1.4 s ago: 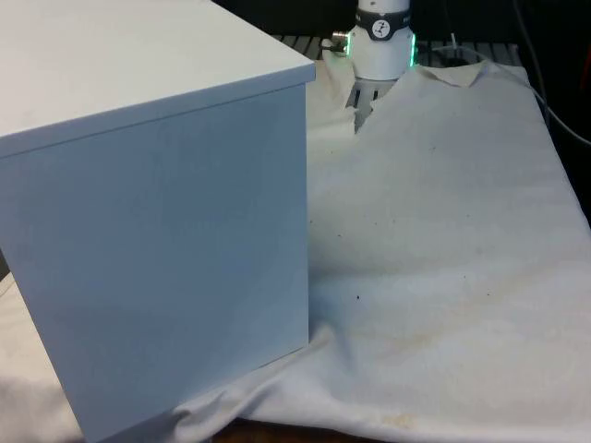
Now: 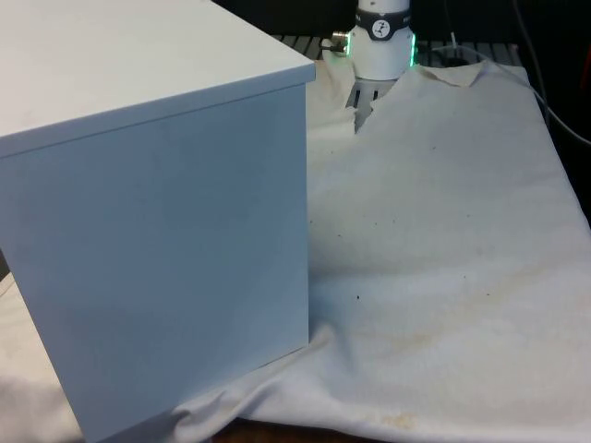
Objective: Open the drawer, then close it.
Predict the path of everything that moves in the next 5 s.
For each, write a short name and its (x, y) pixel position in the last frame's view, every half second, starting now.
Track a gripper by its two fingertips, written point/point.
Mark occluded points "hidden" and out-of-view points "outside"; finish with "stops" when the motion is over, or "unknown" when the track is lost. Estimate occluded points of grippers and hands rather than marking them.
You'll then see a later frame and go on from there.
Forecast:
black robot gripper: outside outside outside (370, 16)/(301, 9) (361, 27)/(292, 16) (349, 39)/(280, 24) (337, 48)/(271, 29) (325, 56)/(261, 35) (313, 70)/(251, 43) (293, 76)/(243, 49) (272, 72)/(249, 57)

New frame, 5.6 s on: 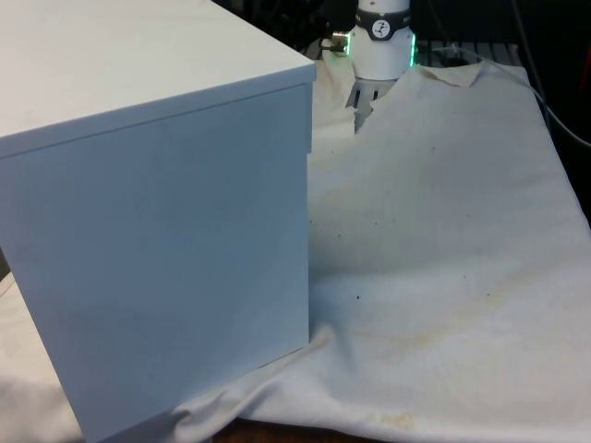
white drawer: (171, 81) (171, 81) (178, 79) (183, 79) (190, 79) (204, 77) (226, 74) (255, 70) (276, 68) (289, 67) (303, 66)
black robot gripper: (258, 65)/(252, 60) (258, 65)/(252, 60) (264, 64)/(259, 59) (269, 64)/(263, 59) (276, 64)/(270, 59) (289, 62)/(284, 57) (310, 58)/(305, 54) (338, 54)/(333, 49) (357, 51)/(352, 46) (370, 49)/(364, 44) (382, 47)/(377, 42)

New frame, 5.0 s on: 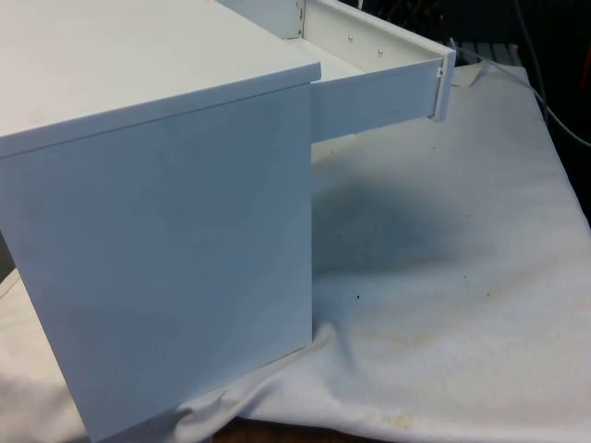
white drawer: (303, 66) (302, 71) (293, 73) (294, 81) (294, 89) (295, 90) (295, 90) (295, 90) (287, 89) (267, 83) (243, 76)
black robot gripper: (382, 47)/(377, 42) (385, 52)/(373, 44) (404, 57)/(356, 36) (417, 75)/(371, 54) (430, 93)/(386, 71) (419, 91)/(390, 76) (403, 84)/(391, 78) (380, 79)/(374, 74) (360, 73)/(354, 68) (338, 61)/(332, 56) (314, 45)/(308, 40)

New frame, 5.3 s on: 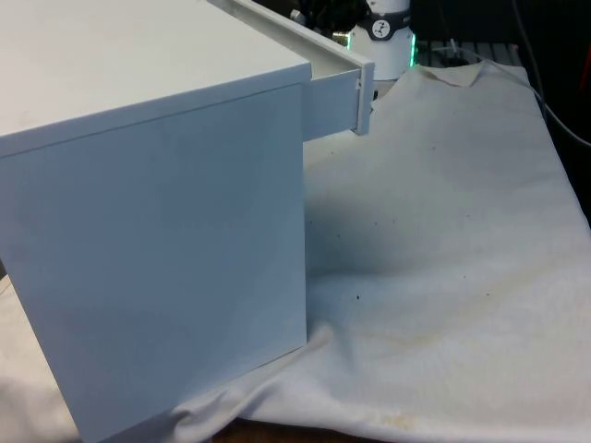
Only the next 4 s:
black robot gripper: (299, 35)/(293, 30) (279, 33)/(273, 29) (260, 31)/(253, 27) (249, 30)/(243, 25) (276, 30)/(269, 27) (302, 30)/(295, 27) (312, 30)/(306, 26) (320, 29)/(314, 25) (354, 26)/(347, 22)

